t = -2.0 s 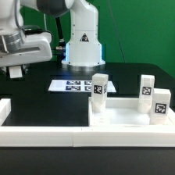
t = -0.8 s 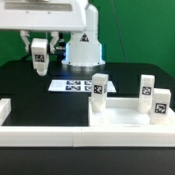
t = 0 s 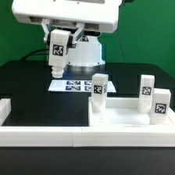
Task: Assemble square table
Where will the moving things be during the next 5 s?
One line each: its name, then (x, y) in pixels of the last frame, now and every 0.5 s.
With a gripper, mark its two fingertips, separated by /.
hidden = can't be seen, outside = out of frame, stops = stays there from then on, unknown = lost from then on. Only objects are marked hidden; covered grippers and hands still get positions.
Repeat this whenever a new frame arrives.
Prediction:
white table leg: (59, 53) (80, 73) (86, 76) (92, 80) (97, 87) (103, 94) (106, 99) (105, 101) (105, 102) stops
gripper: (52, 44)/(67, 46) (73, 64)/(88, 66) (99, 69)/(115, 69) (84, 72)/(100, 73) (90, 80)/(106, 80) (98, 90)/(114, 90) (97, 91)/(113, 91) (95, 94)/(110, 94) (97, 97)/(113, 97) (98, 97)/(114, 97) (89, 98)/(123, 98)

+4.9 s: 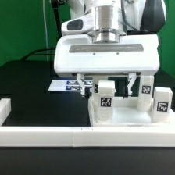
white table leg: (106, 102) (106, 102) (106, 102) (106, 102) (106, 102) (105, 102) (102, 103) (101, 102) (105, 102) (108, 102) (110, 102)
gripper: (90, 98)/(122, 98) (89, 98)/(123, 98) (90, 88)/(125, 87) (90, 94)/(125, 90) (94, 97)/(129, 94) (85, 100)/(119, 97) (95, 99)/(110, 98) (98, 97)/(109, 99) (113, 100)/(118, 103) (109, 97)/(124, 103) (104, 97)/(131, 99)

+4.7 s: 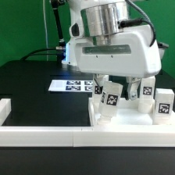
white table leg: (110, 102) (110, 102) (110, 102) (108, 102) (106, 103) (106, 104) (107, 104) (107, 104) (107, 104) (104, 104) (102, 103)
gripper: (106, 95)/(128, 100) (97, 95)/(129, 96) (93, 97)/(126, 94) (100, 96)/(115, 95) (101, 97)/(114, 99) (100, 98)/(106, 100) (98, 96)/(117, 101) (95, 98)/(127, 98) (89, 100)/(122, 97) (98, 99)/(113, 98) (101, 98)/(110, 100)

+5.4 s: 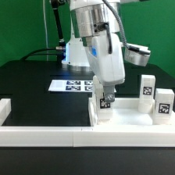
white table leg: (105, 104) (106, 104) (106, 104) (105, 104) (98, 104) (103, 104) (104, 104) stops
gripper: (106, 97)/(109, 101) (101, 97)/(117, 103) (97, 97)/(127, 100) (79, 99)/(113, 97) (88, 99)/(107, 98) (97, 98)/(110, 100) (103, 97)/(105, 101) (106, 98)/(109, 102) (98, 97)/(120, 101) (88, 99)/(120, 98) (89, 100)/(115, 99)

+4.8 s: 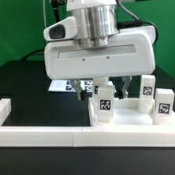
gripper: (86, 100)/(119, 99) (96, 99)/(110, 100) (103, 98)/(109, 101) (109, 100)/(109, 105) (98, 99)/(116, 105) (91, 100)/(121, 102) (93, 101)/(118, 102) (100, 101)/(113, 102) (108, 100)/(111, 105) (112, 100)/(110, 106) (100, 99)/(117, 106)

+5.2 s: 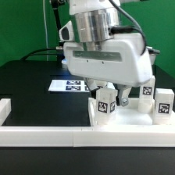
gripper: (98, 99)/(119, 105) (94, 101)/(119, 105) (102, 101)/(113, 105) (109, 102)/(111, 106) (111, 102)/(109, 107) (102, 97)/(113, 106) (97, 97)/(121, 104) (89, 102)/(122, 104) (99, 102)/(113, 104) (103, 101)/(113, 105) (110, 102)/(111, 107)

